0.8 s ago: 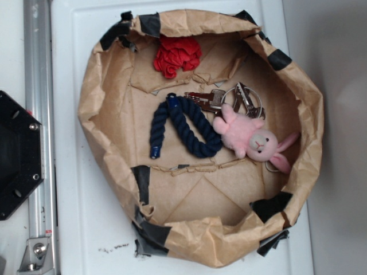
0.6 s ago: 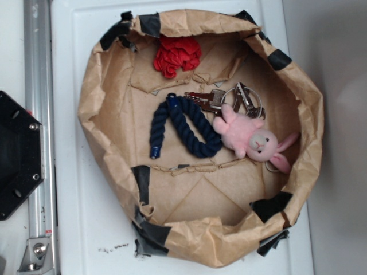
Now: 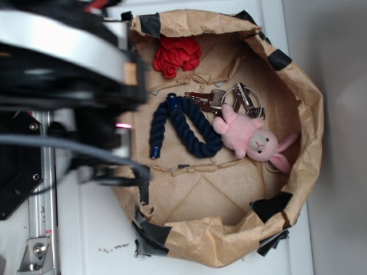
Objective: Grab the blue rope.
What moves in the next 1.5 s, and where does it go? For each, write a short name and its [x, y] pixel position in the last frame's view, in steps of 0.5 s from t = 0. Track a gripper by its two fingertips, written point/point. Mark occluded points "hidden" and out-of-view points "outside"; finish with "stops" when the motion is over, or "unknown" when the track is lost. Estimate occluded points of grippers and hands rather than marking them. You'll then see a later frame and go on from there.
blue rope: [185, 126] [185, 126] [188, 125] [174, 123]
pink plush bunny: [252, 137] [252, 137] [256, 139] [261, 134]
black robot gripper: [109, 69]/[104, 129] [176, 82]/[169, 131] [192, 99]/[189, 123] [185, 102]/[184, 115]

